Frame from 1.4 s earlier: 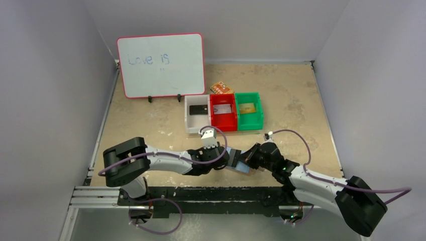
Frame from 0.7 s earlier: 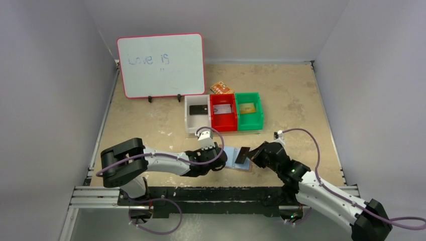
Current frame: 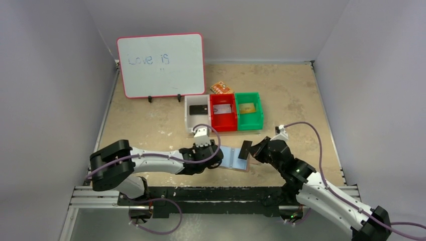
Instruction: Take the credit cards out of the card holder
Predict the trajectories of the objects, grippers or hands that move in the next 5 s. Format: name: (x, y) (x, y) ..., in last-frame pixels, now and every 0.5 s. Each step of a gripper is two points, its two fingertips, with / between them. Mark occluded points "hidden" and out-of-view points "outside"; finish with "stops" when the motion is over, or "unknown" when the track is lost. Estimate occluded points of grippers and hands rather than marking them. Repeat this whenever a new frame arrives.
black credit card: (245, 150) (236, 149) (228, 148) (221, 148) (219, 147) (218, 147) (217, 148) (217, 148) (217, 148) (217, 146) (217, 143)
robot's left gripper: (211, 155)/(217, 153) (193, 137)/(203, 132) (189, 140)/(198, 134) (208, 140)/(212, 136) (211, 140)/(214, 138) (214, 141)/(215, 141) (214, 142)/(214, 142) (213, 142)/(213, 142) (213, 141)/(213, 141) (214, 141)/(214, 141) (208, 134)/(213, 135)
robot's right gripper: (248, 148)/(248, 148) (239, 142)/(239, 142) (230, 144)/(230, 144) (224, 146)/(224, 146) (223, 144)/(223, 144) (221, 144)/(221, 144) (221, 146)/(222, 143) (225, 146)/(226, 139) (221, 148)/(221, 147) stops

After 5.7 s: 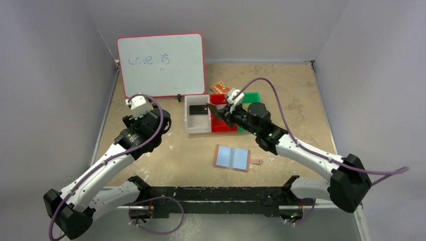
black credit card: (214, 111) hidden hidden hidden hidden hidden hidden (198, 111) hidden hidden hidden
robot's left gripper: (139, 125)/(156, 116) (119, 128)/(133, 116) (113, 128)/(126, 115) (111, 129)/(124, 115) (109, 129)/(122, 115) (109, 129)/(122, 115) (108, 130)/(121, 116) (109, 130)/(122, 116) stops
robot's right gripper: (217, 111)/(217, 111) (200, 104)/(200, 104) (198, 105)/(198, 105) (197, 106)/(197, 106) (196, 106)/(196, 105) (195, 110)/(196, 107) (195, 106)/(197, 102) (191, 102)/(191, 102) (195, 115)/(195, 115) (194, 115)/(194, 115) (198, 110)/(198, 110)

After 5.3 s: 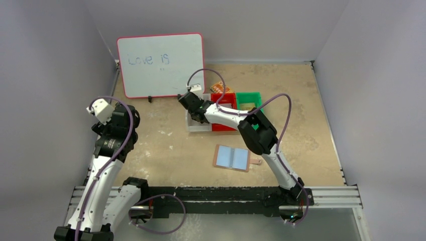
tan card holder with blue sleeves: (232, 158) (232, 158) (232, 158) (232, 158) (232, 158) (232, 158) (232, 158) (229, 157) (225, 155) (219, 154) (218, 154)
robot's left gripper: (112, 130)/(125, 116) (113, 130)/(126, 117) (114, 130)/(127, 117) (115, 130)/(130, 117) (116, 130)/(130, 117) (117, 130)/(132, 117) (148, 127)/(162, 120) (194, 145)/(207, 142) (203, 149)/(213, 147) (206, 150)/(215, 148) (209, 151)/(217, 149)
robot's right gripper: (198, 110)/(198, 110) (196, 101)/(198, 101) (220, 108)/(221, 108) (220, 114)/(221, 114) (218, 108)/(219, 108) (219, 102)/(223, 101) (235, 142)/(240, 142) (240, 153)/(246, 155) (237, 154)/(241, 155) (232, 153)/(234, 153) (228, 154)/(230, 155)

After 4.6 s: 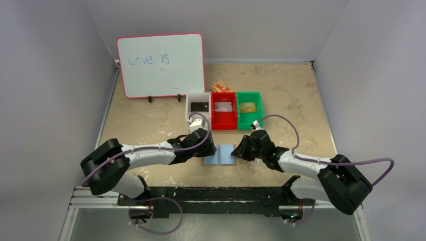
robot's left gripper: (207, 150)/(215, 149) (210, 151)/(217, 149) (201, 150)/(209, 148) (203, 152)/(211, 150) (202, 150)/(212, 148) (200, 150)/(210, 148) (204, 151)/(215, 150) (204, 154)/(214, 152) (209, 153)/(218, 152) (207, 153)/(216, 152) (176, 131)/(194, 125)
robot's right gripper: (231, 153)/(233, 154) (227, 154)/(230, 155) (228, 153)/(231, 154) (228, 153)/(231, 154) (228, 153)/(230, 154) (228, 153)/(231, 153) (228, 152)/(231, 153) (228, 152)/(231, 153) (228, 152)/(231, 153) (230, 149)/(235, 150) (245, 118)/(261, 122)

